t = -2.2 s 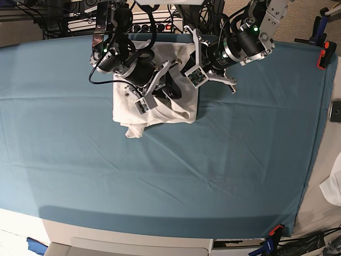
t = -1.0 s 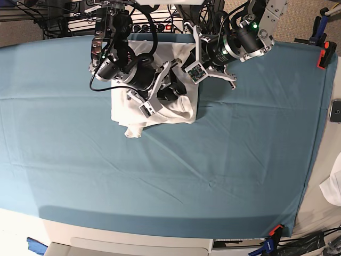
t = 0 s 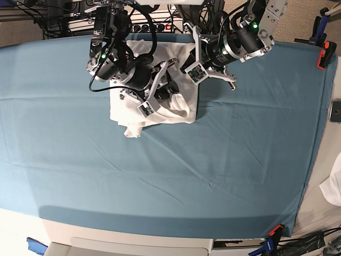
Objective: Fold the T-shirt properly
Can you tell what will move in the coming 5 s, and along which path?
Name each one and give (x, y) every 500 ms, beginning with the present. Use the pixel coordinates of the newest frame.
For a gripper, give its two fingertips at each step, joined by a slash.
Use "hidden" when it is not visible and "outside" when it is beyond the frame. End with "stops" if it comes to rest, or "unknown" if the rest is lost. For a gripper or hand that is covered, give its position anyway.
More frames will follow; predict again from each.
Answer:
robot's left gripper: (183, 71)/(183, 71) (185, 71)/(185, 70) (209, 83)/(209, 83) (215, 90)/(215, 89) (215, 90)/(215, 90) (215, 91)/(215, 90) (215, 91)/(215, 90) (212, 89)/(212, 89) stops
robot's right gripper: (176, 85)/(168, 90) (176, 93)/(168, 99) (126, 107)/(116, 110) (111, 70)/(110, 70) (130, 64)/(130, 64) (176, 53)/(176, 53) (168, 73)/(167, 73) (60, 110)/(53, 110) (88, 115)/(80, 112) (107, 120)/(99, 118) (129, 119)/(120, 119)

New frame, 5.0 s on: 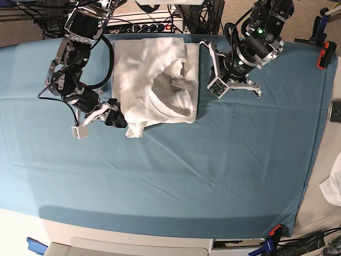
white T-shirt: (155, 82) (155, 82) (155, 82) (155, 83) (156, 86) (163, 89) (161, 87) (162, 87) (158, 85) (155, 84) (155, 85)
robot's left gripper: (212, 89)/(211, 89) (219, 75)/(205, 65) (205, 58)/(192, 49) (191, 53)/(185, 48) (196, 71)/(194, 69) (218, 93)/(216, 92) (208, 115)/(206, 114) (205, 127)/(203, 126) (187, 126)/(185, 125) (190, 128)/(183, 125) (205, 133)/(193, 127)
robot's right gripper: (129, 119)/(120, 119) (124, 119)/(123, 119) (124, 119)/(124, 119) (124, 119)/(124, 119) (125, 113)/(125, 113) (127, 96)/(126, 96) (123, 71)/(122, 71) (127, 59)/(126, 59) (128, 45)/(128, 45) (130, 44)/(125, 46) (113, 61)/(105, 63)

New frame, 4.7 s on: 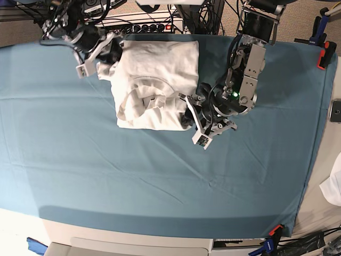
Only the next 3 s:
robot's left gripper: (196, 130)/(184, 123) (220, 137)/(208, 132) (270, 119)/(261, 117) (286, 40)/(277, 37) outside outside (230, 9)/(222, 8)
robot's right gripper: (126, 51)/(119, 53) (101, 61)/(93, 63) (56, 57)/(48, 57) (57, 24)/(49, 25) outside (112, 6)/(106, 4) (122, 18)/(116, 16)

